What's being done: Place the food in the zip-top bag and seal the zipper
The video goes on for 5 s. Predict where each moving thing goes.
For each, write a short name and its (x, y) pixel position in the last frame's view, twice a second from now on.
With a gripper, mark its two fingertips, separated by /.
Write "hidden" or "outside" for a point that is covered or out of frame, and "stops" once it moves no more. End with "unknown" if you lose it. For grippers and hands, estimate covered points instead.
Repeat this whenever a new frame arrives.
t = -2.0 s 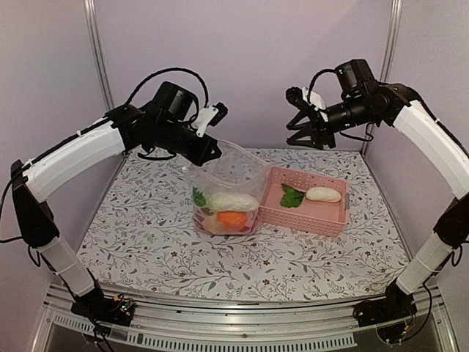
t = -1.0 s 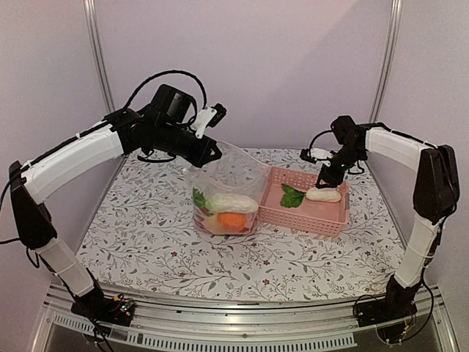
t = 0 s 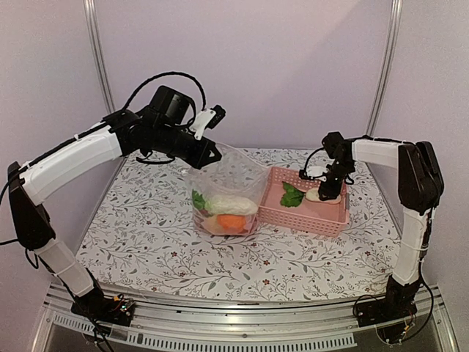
white radish with green leaves: (311, 195) (310, 194) (299, 146) (283, 107) (249, 125) (222, 157) (220, 169) (218, 184) (216, 191) stops
clear zip-top bag: (226, 190) (226, 190) (226, 190) (226, 191) (226, 191) (225, 191) (224, 192) (221, 197) (219, 197) (218, 195) (216, 194)
white radish with green leaves: (226, 204) (226, 204) (226, 204) (226, 205) (226, 205) (225, 206) (224, 204) (220, 207) (217, 206) stops
orange toy fruit: (232, 221) (232, 221) (232, 222) (232, 223) (232, 222) (230, 223) (229, 221) (226, 221) (226, 217) stops
yellow toy potato: (213, 224) (213, 224) (213, 225) (213, 225) (213, 225) (213, 225) (212, 224) (210, 220) (208, 214) stops
robot's left gripper: (219, 158)/(220, 158) (220, 157)/(221, 157) (221, 158)/(221, 159) (221, 159)/(222, 159) (220, 158)/(222, 158) (218, 155)/(220, 156) (217, 157)/(219, 158) (217, 158)/(219, 158) (218, 166)/(220, 166) (215, 164)/(216, 164) (209, 156)/(210, 156)
robot's right gripper: (322, 199)/(325, 188) (321, 199)/(323, 190) (318, 186)/(321, 177) (302, 123)/(302, 113) (271, 148)/(268, 132) (244, 166)/(240, 151) (237, 179)/(236, 165) (234, 199)/(235, 184) (228, 207)/(227, 191) (228, 203)/(226, 178) (233, 201)/(230, 180)

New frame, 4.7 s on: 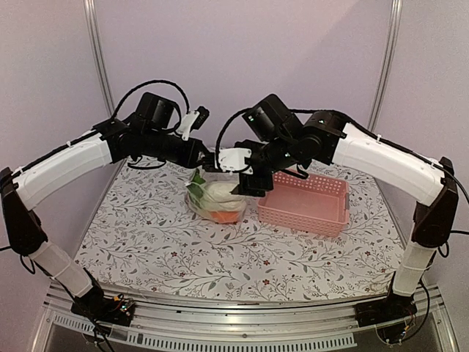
white radish with green leaves: (215, 191) (215, 191) (212, 186) (208, 175) (210, 187) (209, 190) stops
clear zip-top bag: (217, 194) (216, 194) (213, 192) (210, 188) (210, 199) (210, 198) (210, 193) (210, 191) (211, 190) (212, 188) (215, 187)
white radish with green leaves: (216, 205) (215, 203) (215, 200) (215, 195) (215, 207) (212, 207) (208, 204) stops
yellow toy potato: (207, 211) (206, 211) (205, 214) (203, 220) (202, 225) (202, 224) (203, 222) stops
robot's left gripper: (210, 158)/(212, 158) (208, 155)/(210, 156) (207, 155)/(209, 155) (199, 148)/(199, 148) (180, 133)/(199, 142) (156, 158)/(171, 168) (170, 164)/(180, 170) (176, 164)/(182, 168) (182, 164)/(182, 165) stops
robot's right gripper: (233, 194)/(232, 165) (232, 207)/(228, 185) (221, 208)/(221, 207) (220, 172)/(220, 172) (227, 180)/(227, 180) (224, 172)/(224, 172) (224, 167)/(224, 167) (224, 167)/(224, 166) (227, 164)/(227, 163) (232, 159)/(235, 144) (218, 159)/(219, 142)

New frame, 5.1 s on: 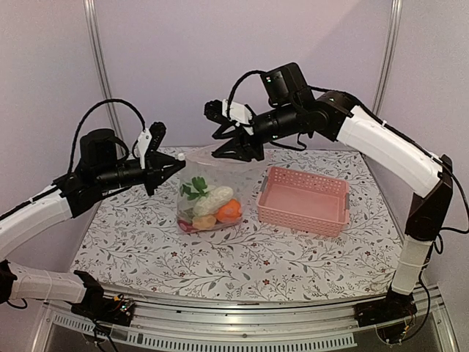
white radish with green leaves: (208, 193) (209, 196) (210, 200) (210, 202) (210, 201) (208, 202) (204, 205) (199, 207) (197, 206) (195, 203) (195, 170)
clear zip-top bag: (215, 187) (217, 191) (219, 195) (219, 197) (219, 197) (219, 197) (216, 200) (214, 202) (212, 202) (210, 199) (207, 171)
white radish with green leaves: (208, 202) (208, 206) (207, 210) (207, 212) (207, 212) (206, 212) (202, 214) (198, 214) (196, 214) (194, 212) (192, 180)
orange toy fruit: (228, 210) (228, 213) (229, 216) (229, 217) (229, 217) (227, 218) (224, 221) (219, 223) (217, 223) (214, 222) (212, 194)
yellow toy potato: (204, 221) (204, 223) (204, 225) (204, 227) (204, 227) (202, 227) (199, 227) (196, 227) (194, 225) (193, 223) (190, 200)
robot's left gripper: (184, 163)/(184, 163) (187, 166)/(187, 166) (191, 172)/(191, 172) (192, 174)/(192, 174) (191, 174)/(191, 174) (190, 172)/(190, 172) (182, 176)/(182, 176) (177, 175)/(177, 175) (175, 176)/(175, 176) (174, 173)/(174, 173) (179, 140)/(179, 140)
robot's right gripper: (214, 156)/(214, 139) (193, 168)/(193, 150) (191, 171)/(190, 155) (188, 172)/(187, 162) (189, 173)/(189, 165) (189, 169)/(189, 166) (199, 172)/(199, 170) (229, 178)/(229, 176) (252, 186)/(253, 184) (266, 192)/(266, 189) (261, 134)/(262, 131)

